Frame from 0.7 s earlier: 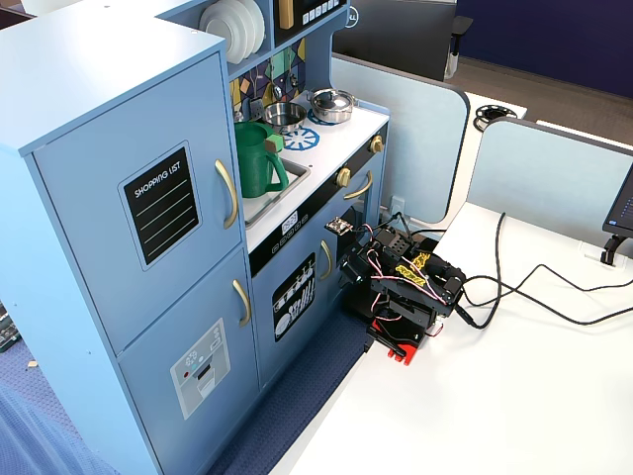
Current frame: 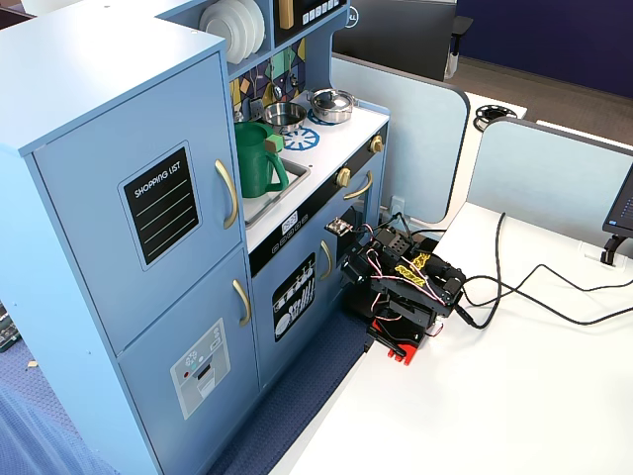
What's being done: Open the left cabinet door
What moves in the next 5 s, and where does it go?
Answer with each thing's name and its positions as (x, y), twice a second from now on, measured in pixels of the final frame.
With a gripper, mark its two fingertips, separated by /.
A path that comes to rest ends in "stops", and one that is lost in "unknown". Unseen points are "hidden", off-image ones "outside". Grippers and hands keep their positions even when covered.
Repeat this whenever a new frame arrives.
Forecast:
blue cabinet door with shopping list: (152, 199) (152, 199) (152, 199) (152, 199) (162, 203) (170, 207) (166, 204) (170, 209) (186, 234) (193, 243) (193, 243)
black robot gripper: (340, 281)/(339, 287) (299, 255)/(296, 266) (268, 229)/(264, 247) (240, 202)/(236, 228) (236, 212)/(239, 242) (245, 221)/(254, 254) (269, 199)/(273, 226) (257, 198)/(257, 220) (273, 236)/(277, 257) (293, 257)/(295, 272) (314, 265)/(313, 272)

